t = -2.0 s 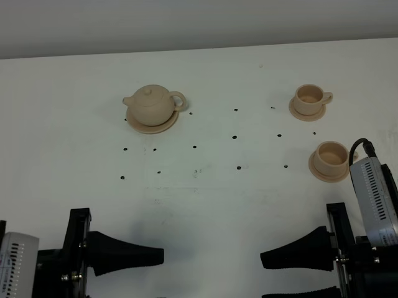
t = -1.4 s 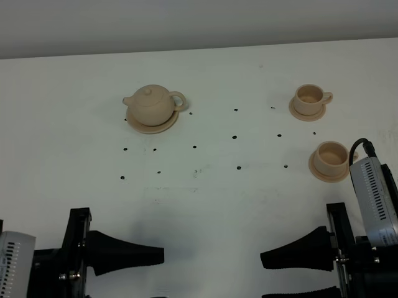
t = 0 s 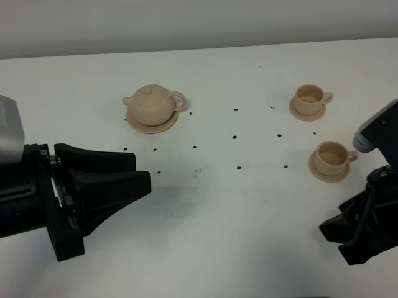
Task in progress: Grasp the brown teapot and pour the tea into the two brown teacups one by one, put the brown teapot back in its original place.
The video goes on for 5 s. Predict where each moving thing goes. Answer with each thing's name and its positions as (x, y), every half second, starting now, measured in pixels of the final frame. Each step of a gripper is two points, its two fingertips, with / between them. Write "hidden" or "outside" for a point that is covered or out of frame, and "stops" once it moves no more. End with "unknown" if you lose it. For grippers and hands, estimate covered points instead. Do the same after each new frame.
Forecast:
left gripper: (135, 163)/(150, 183) (130, 158)/(147, 177) (130, 158)/(147, 177) (130, 158)/(147, 177) (129, 157)/(146, 176) (125, 149)/(143, 166) (133, 139)/(151, 149) (172, 99)/(184, 105) (195, 101)/(204, 109) (196, 100)/(210, 110) (188, 98)/(202, 106)

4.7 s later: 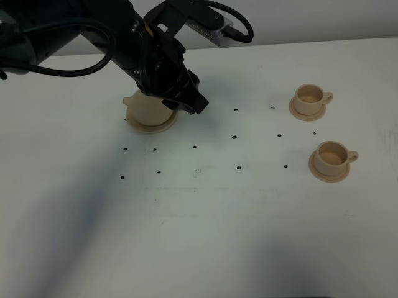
left gripper: (190, 101)/(203, 109) (186, 96)/(202, 104) (183, 90)/(201, 99) (180, 85)/(198, 94) (180, 85)/(198, 94) (179, 98)/(196, 106) (178, 100)/(196, 110) (178, 97)/(196, 107) (188, 101)/(206, 111) (191, 104)/(211, 113) (190, 103)/(210, 112)

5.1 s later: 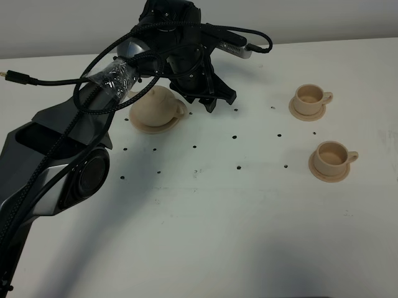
left gripper: (190, 103)/(210, 112) (193, 90)/(213, 99) (187, 96)/(208, 105) (182, 103)/(203, 112) (182, 107)/(202, 116) (187, 106)/(206, 114) (180, 114)/(199, 122) (174, 118)/(193, 126) (173, 119)/(192, 127) (176, 119)/(195, 127) (172, 122)/(191, 131)

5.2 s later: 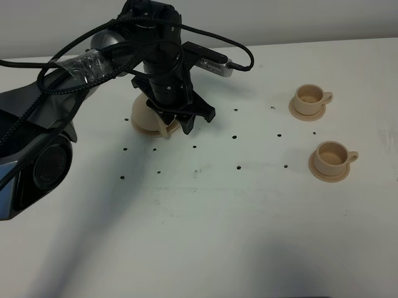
left gripper: (167, 125)/(187, 134) (164, 125)/(184, 134) (158, 128)/(178, 137) (153, 131)/(172, 140) (153, 128)/(176, 131) (141, 126)/(164, 125) (139, 140)/(162, 139) (138, 139)/(160, 139) (141, 135)/(163, 134) (146, 132)/(168, 131) (145, 135)/(167, 133)

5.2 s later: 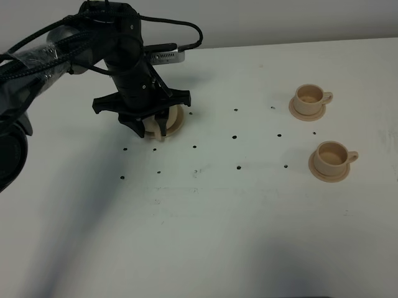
brown teapot: (155, 112) (155, 112) (155, 112) (155, 112) (155, 112) (156, 111) (156, 111) (156, 110) (152, 107) (149, 100) (172, 92)
left gripper: (142, 137)/(164, 136) (146, 135)/(168, 134) (150, 132)/(171, 131) (148, 131)/(170, 129) (150, 133)/(170, 132) (151, 134)/(168, 132) (152, 133)/(165, 132) (152, 131)/(161, 131) (144, 125)/(152, 126) (139, 118)/(148, 119) (157, 107)/(165, 110)

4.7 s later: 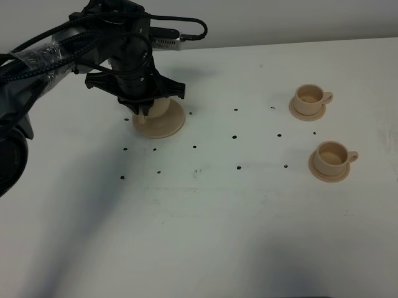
brown teapot: (148, 97) (191, 88) (236, 88) (272, 106) (286, 124) (289, 132) (291, 134) (294, 135) (297, 130) (301, 127) (303, 126)
left gripper: (137, 114)/(146, 115) (173, 102)/(180, 106) (210, 97)/(216, 103) (240, 105)/(243, 113) (254, 117)/(255, 125) (261, 123)/(261, 131) (266, 125)/(265, 132) (270, 124)/(268, 131) (274, 118)/(272, 126) (280, 113)/(277, 120) (283, 110)/(279, 118)

